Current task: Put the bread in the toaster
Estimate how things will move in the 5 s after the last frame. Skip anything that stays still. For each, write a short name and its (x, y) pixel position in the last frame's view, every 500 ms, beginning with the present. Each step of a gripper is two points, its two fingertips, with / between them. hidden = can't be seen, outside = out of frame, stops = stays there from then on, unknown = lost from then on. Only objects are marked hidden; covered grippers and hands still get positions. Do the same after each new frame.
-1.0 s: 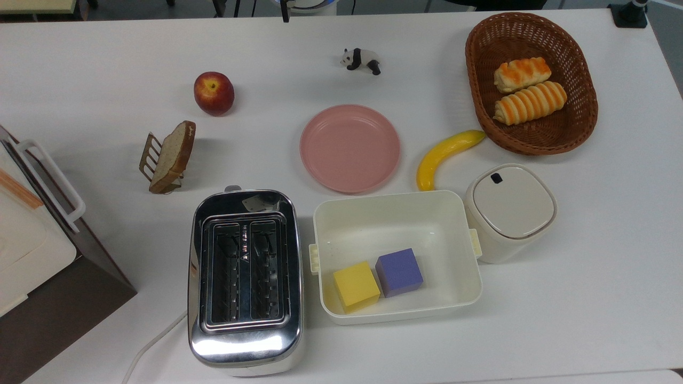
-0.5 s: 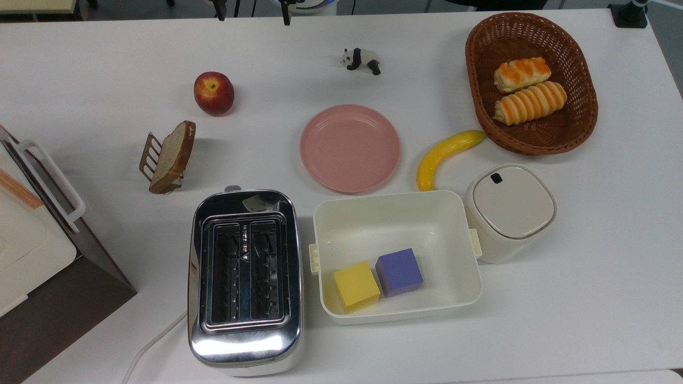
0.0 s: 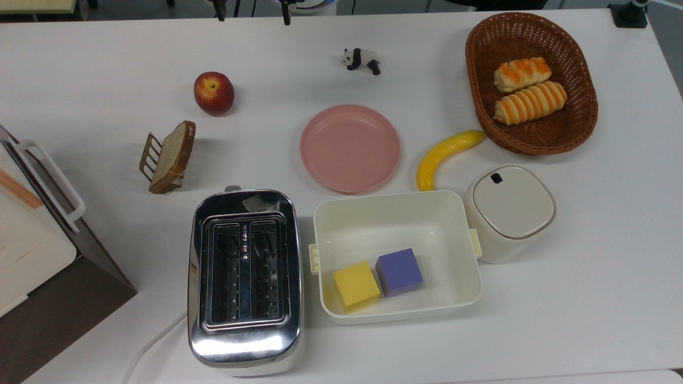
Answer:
slice of bread: (173, 157) (173, 157) (173, 157) (173, 157) (173, 157) (171, 162) (145, 147) (143, 154) (179, 207) (225, 255) (230, 264)
gripper: (226, 16)/(286, 20) (204, 16)/(264, 19) (185, 63)/(242, 67) (172, 108)/(223, 114) (158, 132)/(202, 138) (172, 139)/(182, 140) (152, 119)/(159, 121) (139, 110)/(146, 111) (170, 164)/(177, 165) (232, 215)/(239, 216) (236, 222)/(254, 224)

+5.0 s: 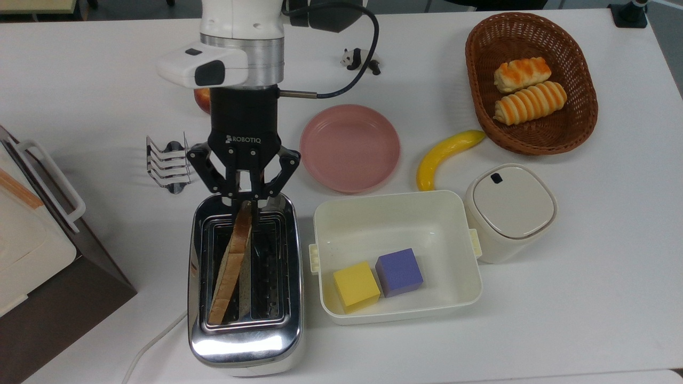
slice of bread: (231, 263) (228, 268) (228, 268) (228, 268) (227, 263) (220, 246) (221, 235) (217, 254) (223, 271) stops
gripper: (238, 223)/(254, 224) (188, 209)/(253, 217) (182, 203)/(249, 212) (192, 213)/(256, 221) (224, 232)/(240, 233) (218, 209)/(226, 209) (222, 196)/(231, 196) (199, 208)/(236, 215) (185, 210)/(245, 225) (207, 160)/(263, 175) (229, 68)/(285, 80)

